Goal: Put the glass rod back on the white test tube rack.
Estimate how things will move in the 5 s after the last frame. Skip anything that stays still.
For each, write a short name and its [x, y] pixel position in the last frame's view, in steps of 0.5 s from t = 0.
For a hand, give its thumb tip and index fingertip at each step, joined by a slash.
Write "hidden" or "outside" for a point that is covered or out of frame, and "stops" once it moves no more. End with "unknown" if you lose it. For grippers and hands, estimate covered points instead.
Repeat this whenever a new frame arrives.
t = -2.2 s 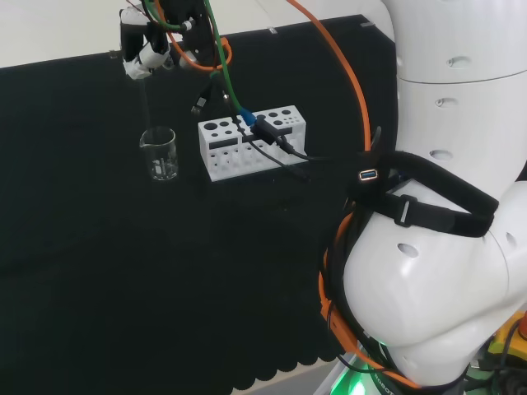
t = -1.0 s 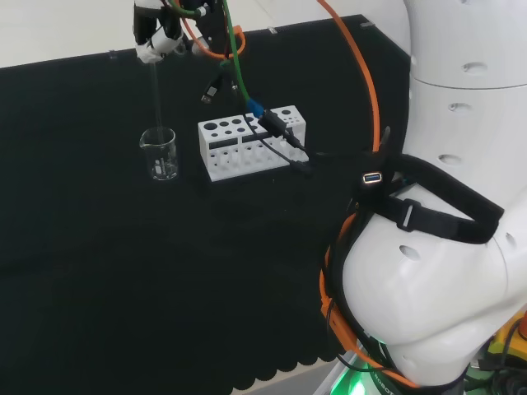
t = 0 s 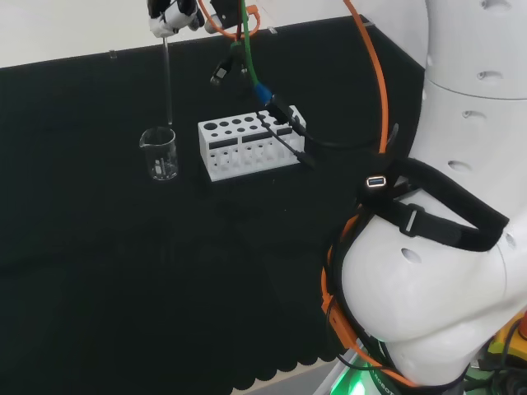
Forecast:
clear glass rod: [168, 75] [181, 60] [198, 53] [213, 49] [226, 50] [232, 57] [232, 63] [227, 66] [217, 68] [217, 73] [226, 75]
five-fingered robot hand: [161, 30]/[162, 26] [177, 16]/[178, 11] [195, 8]/[196, 3] [212, 4]/[212, 0] [224, 7]/[225, 2] [230, 13]/[231, 9] [229, 19]/[230, 14] [224, 22]/[225, 17] [214, 24]/[215, 19] [213, 30]/[214, 25] [223, 32]/[224, 27]

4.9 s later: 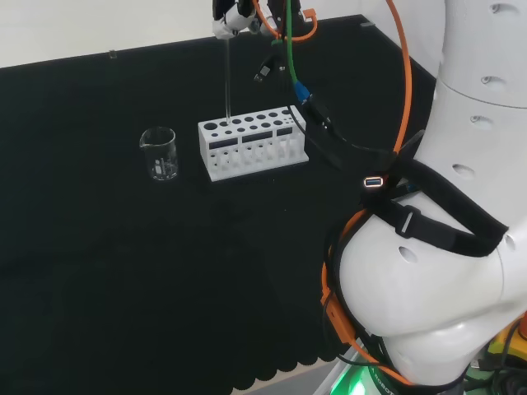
clear glass rod: [227, 76] [223, 73] [219, 72] [222, 75] [224, 79] [222, 89] [221, 100] [221, 103] stops
five-fingered robot hand: [224, 33]/[225, 28] [219, 30]/[220, 25] [216, 28]/[216, 23] [219, 32]/[219, 27] [221, 36]/[222, 31] [219, 47]/[220, 42] [217, 58]/[218, 52] [217, 62]/[218, 56] [217, 64]/[218, 58] [217, 66]/[218, 60] [219, 61]/[216, 52]

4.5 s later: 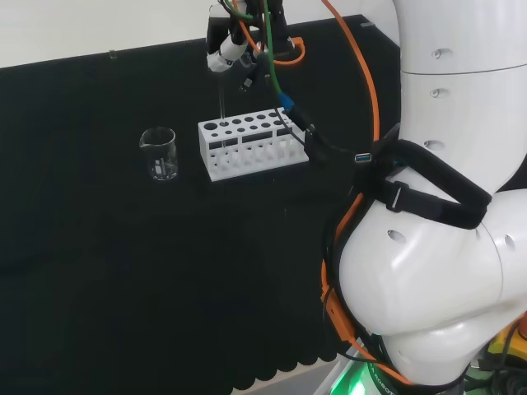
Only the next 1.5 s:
five-fingered robot hand: [217, 66]/[218, 60] [219, 61]/[216, 52] [221, 56]/[213, 44] [223, 51]/[211, 36]

